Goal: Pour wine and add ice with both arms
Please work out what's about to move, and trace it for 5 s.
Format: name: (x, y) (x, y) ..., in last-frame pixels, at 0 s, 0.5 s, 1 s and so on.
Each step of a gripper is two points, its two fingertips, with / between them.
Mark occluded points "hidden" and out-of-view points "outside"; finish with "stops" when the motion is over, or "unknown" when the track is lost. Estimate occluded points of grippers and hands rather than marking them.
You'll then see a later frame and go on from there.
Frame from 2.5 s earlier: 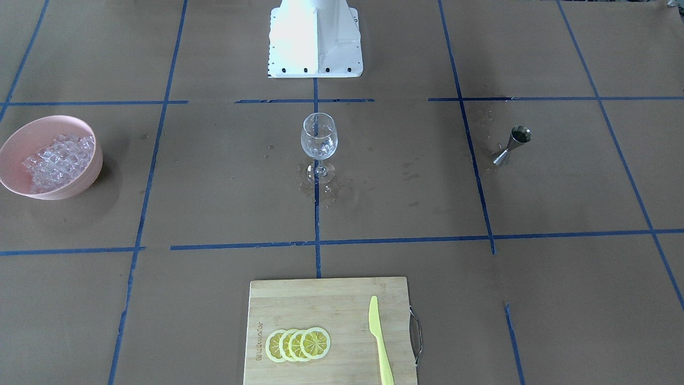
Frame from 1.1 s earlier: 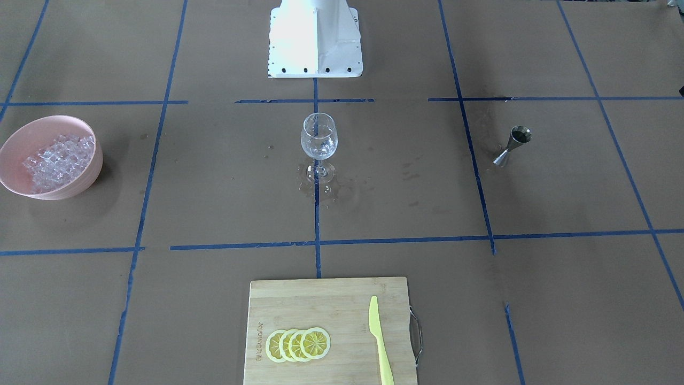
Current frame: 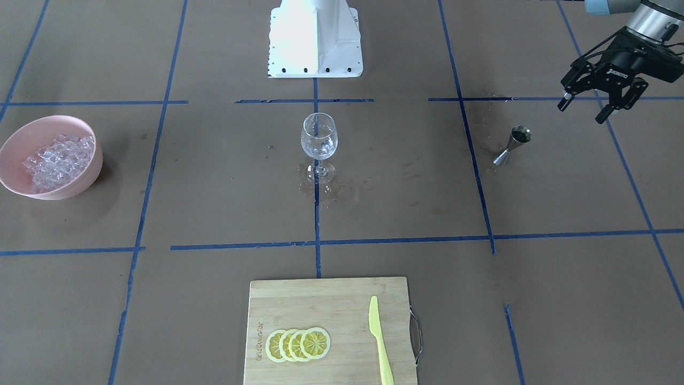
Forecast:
steel jigger: (513, 144) (513, 144) (513, 144) (513, 144) (513, 144) (513, 144) (513, 144) (513, 144) (513, 144) (513, 144) (493, 139)
robot's left gripper: (598, 122)/(562, 110) (548, 111)/(517, 102) (521, 107)/(492, 103) (520, 118)/(490, 117) (529, 127)/(497, 127) (524, 137)/(492, 138) (522, 144)/(492, 147) (520, 149)/(493, 151) (521, 151)/(496, 153) (519, 153)/(498, 155) (513, 155)/(505, 156)

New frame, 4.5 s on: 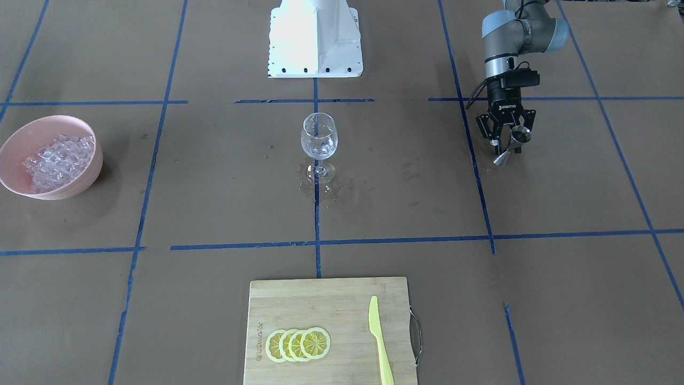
steel jigger: (513, 144) (492, 139) (472, 133) (442, 126) (388, 115) (366, 109) (358, 109) (351, 111) (348, 113) (350, 115) (352, 117)
robot's left gripper: (519, 153)/(498, 155) (513, 155)/(505, 156) (501, 151)/(493, 151) (444, 139)/(434, 138) (390, 127)/(380, 126) (372, 123)/(362, 122) (359, 121)/(351, 120) (353, 120)/(347, 119) (357, 124)/(351, 123) stops

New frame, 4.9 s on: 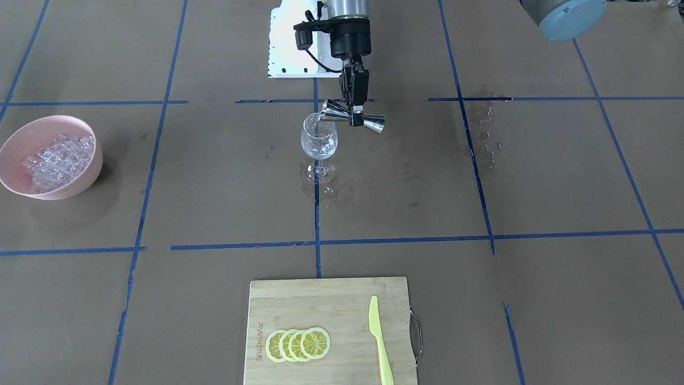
steel jigger: (352, 117) (356, 117) (359, 117) (377, 119) (434, 127) (491, 135) (534, 142) stops
robot's left gripper: (358, 126)/(356, 125) (356, 125)/(356, 124) (359, 126)/(358, 125) (376, 127)/(370, 127) (417, 138)/(408, 137) (483, 147)/(474, 145) (537, 154)/(528, 153) (530, 156)/(522, 154) stops

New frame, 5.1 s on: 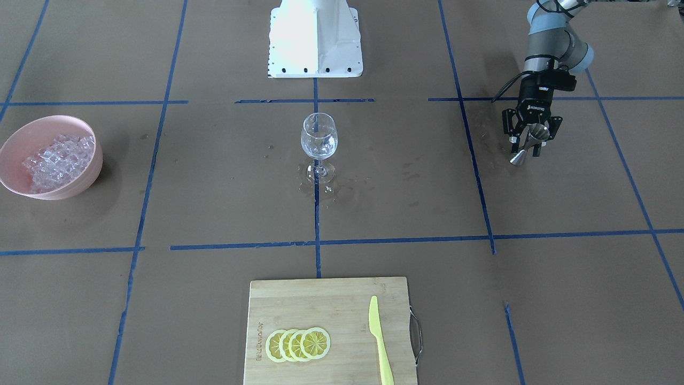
clear ice cube: (58, 154) (58, 154) (58, 154) (58, 154) (58, 154) (58, 154) (58, 154) (58, 154) (81, 151) (151, 141) (222, 131)
robot's left gripper: (533, 157)/(516, 154) (531, 154)/(509, 150) (534, 138)/(510, 131) (557, 124)/(524, 113) (600, 122)/(566, 109) (644, 130)/(607, 117) (652, 138)/(617, 125) (654, 140)/(619, 128) (656, 137)/(620, 124) (659, 137)/(622, 124) (664, 149)/(625, 138)
robot's right gripper: outside outside outside outside (10, 149)/outside (62, 157)/(27, 155) (74, 157)/(40, 153) (71, 156)/(44, 152) (66, 156)/(56, 155) (73, 149)/(63, 149) (180, 150)/(170, 149)

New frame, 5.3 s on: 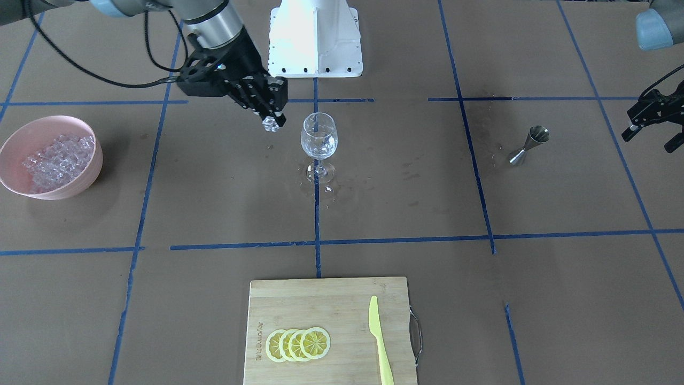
clear ice cube: (270, 124) (292, 132) (314, 141) stops
robot's left gripper: (666, 149)/(626, 139) (666, 149)/(627, 139) (666, 149)/(627, 138) (667, 149)/(627, 139) (670, 151)/(630, 141) (678, 152)/(637, 144) (681, 150)/(639, 141) outside/(673, 131) outside outside outside
robot's right gripper: (278, 125)/(268, 124) (331, 108)/(320, 107) (335, 108)/(323, 107) (334, 109)/(298, 106) (219, 143)/(182, 137) (45, 175)/outside outside outside outside outside outside

